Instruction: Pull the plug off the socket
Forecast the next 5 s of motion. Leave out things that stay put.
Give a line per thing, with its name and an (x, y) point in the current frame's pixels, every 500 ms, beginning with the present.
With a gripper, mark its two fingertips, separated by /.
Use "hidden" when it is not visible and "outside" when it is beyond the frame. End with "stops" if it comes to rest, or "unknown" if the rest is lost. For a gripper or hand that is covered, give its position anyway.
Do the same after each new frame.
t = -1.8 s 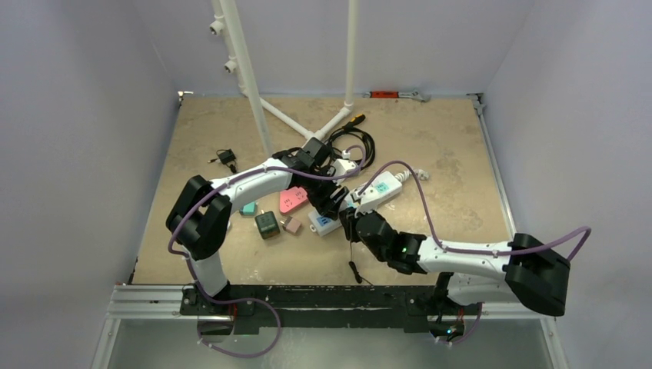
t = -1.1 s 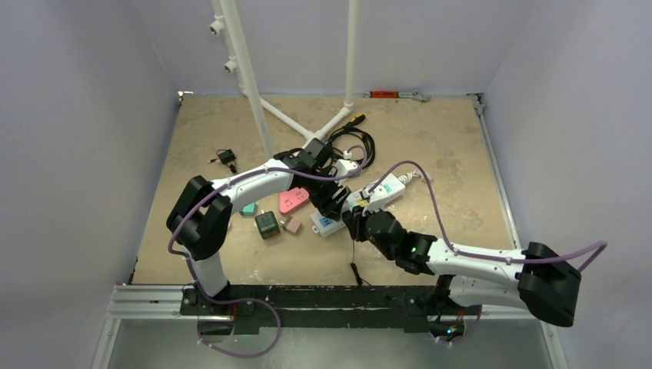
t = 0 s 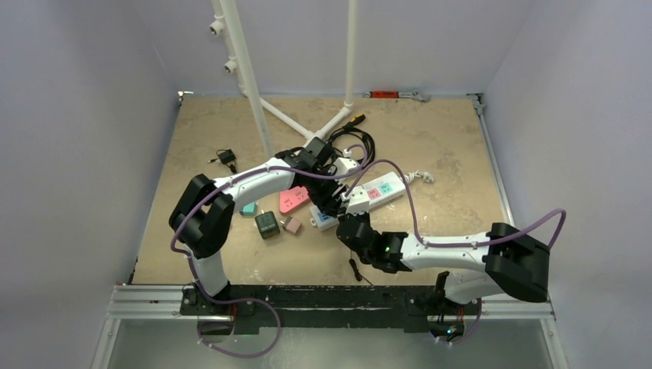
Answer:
white power strip: (359, 201) (361, 201) (361, 200) (352, 190) stops
black adapter plug with thin cord: (345, 216) (350, 214) (351, 212) (341, 219) (349, 218) (351, 213) (336, 207) (296, 192) (273, 198) (265, 200) (266, 203)
robot's left gripper: (327, 202)/(336, 214) (329, 201)/(338, 212) (329, 200)/(339, 211) (323, 193)/(333, 205) (323, 193)/(333, 205) (321, 190)/(337, 210) (293, 145)/(318, 163) (261, 133)/(293, 142) (254, 131)/(287, 137) stops
robot's right gripper: (341, 218)/(349, 216) (348, 215)/(355, 214) (347, 215)/(354, 213) (339, 226)/(347, 224) (347, 219)/(355, 218) (354, 211)/(361, 209) (335, 208)/(342, 205) (291, 188)/(299, 186) (266, 200)/(273, 197) (260, 199)/(269, 196) (264, 202)/(277, 196)

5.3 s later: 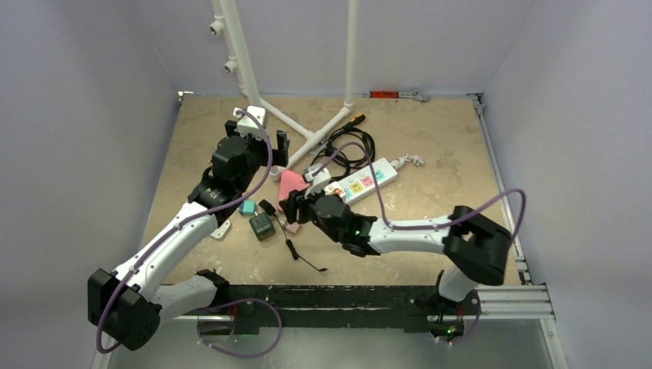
white power strip: (352, 189) (352, 189) (352, 189) (352, 189) (352, 189) (359, 189) (371, 187) (378, 185) stops
white cube plug: (334, 193) (334, 193) (334, 193) (334, 193) hidden hidden (355, 189) (364, 188) stops
robot's left gripper: (255, 133)/(288, 140) (263, 136)/(294, 142) (266, 137)/(296, 144) (268, 139)/(298, 146) (269, 139)/(299, 147) (290, 161)/(315, 169) (315, 175)/(335, 185) (328, 187)/(343, 194) (335, 195)/(345, 198) (338, 196)/(346, 199) (340, 199)/(345, 200)
robot's right gripper: (280, 201)/(295, 194) (324, 180)/(348, 173) (320, 192)/(345, 181) (320, 195)/(344, 185) (324, 196)/(340, 189) (331, 195)/(348, 189) (347, 184)/(364, 181) (356, 181)/(373, 180) stops

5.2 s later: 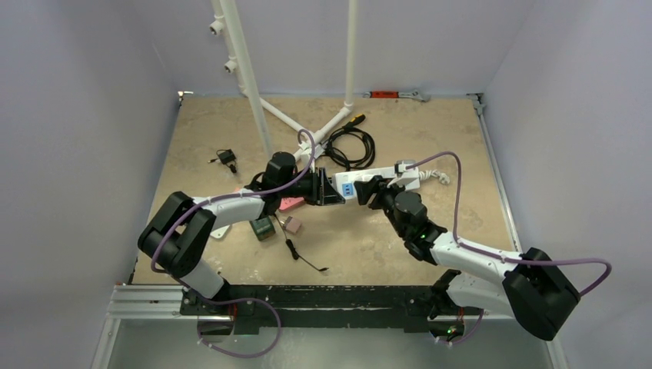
white power strip: (377, 184) (380, 182) (382, 184) (383, 188) (393, 183) (392, 183) (383, 183) (378, 183) stops
white cube plug: (366, 190) (368, 188) (368, 187) (366, 187) (378, 182) (377, 183) (370, 188) (366, 190) stops
robot's right gripper: (356, 181)/(373, 181) (360, 179)/(376, 180) (357, 180)/(375, 182) (357, 180)/(375, 184) (371, 173)/(387, 177) (370, 176)/(386, 179) (361, 179)/(376, 179) (355, 183)/(370, 181) (354, 182)/(370, 181) (352, 185)/(368, 185) (356, 180)/(371, 180)

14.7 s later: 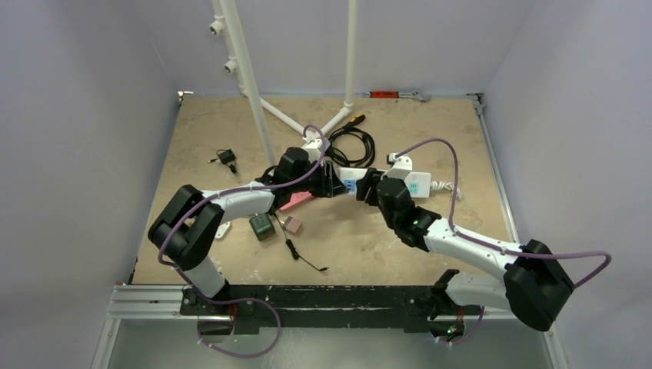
white cube plug: (367, 186) (367, 185) (367, 185) (368, 185) (364, 186) (363, 186) (368, 183) (366, 184) (368, 184) (373, 180) (379, 176)
robot's left gripper: (338, 189)/(345, 190) (337, 193)/(345, 195) (336, 195)/(343, 196) (337, 189)/(345, 190) (338, 192)/(346, 193) (337, 194)/(344, 195) (338, 186)/(345, 188) (338, 186)/(346, 188) (336, 191)/(343, 192) (334, 192)/(342, 193) (329, 201)/(330, 201)
robot's right gripper: (360, 180)/(378, 182) (357, 186)/(376, 187) (355, 187)/(374, 189) (361, 179)/(378, 181) (360, 184)/(379, 186) (357, 186)/(376, 188) (363, 176)/(380, 179) (364, 177)/(381, 179) (357, 182)/(376, 184) (356, 182)/(374, 184) (376, 168)/(392, 173)

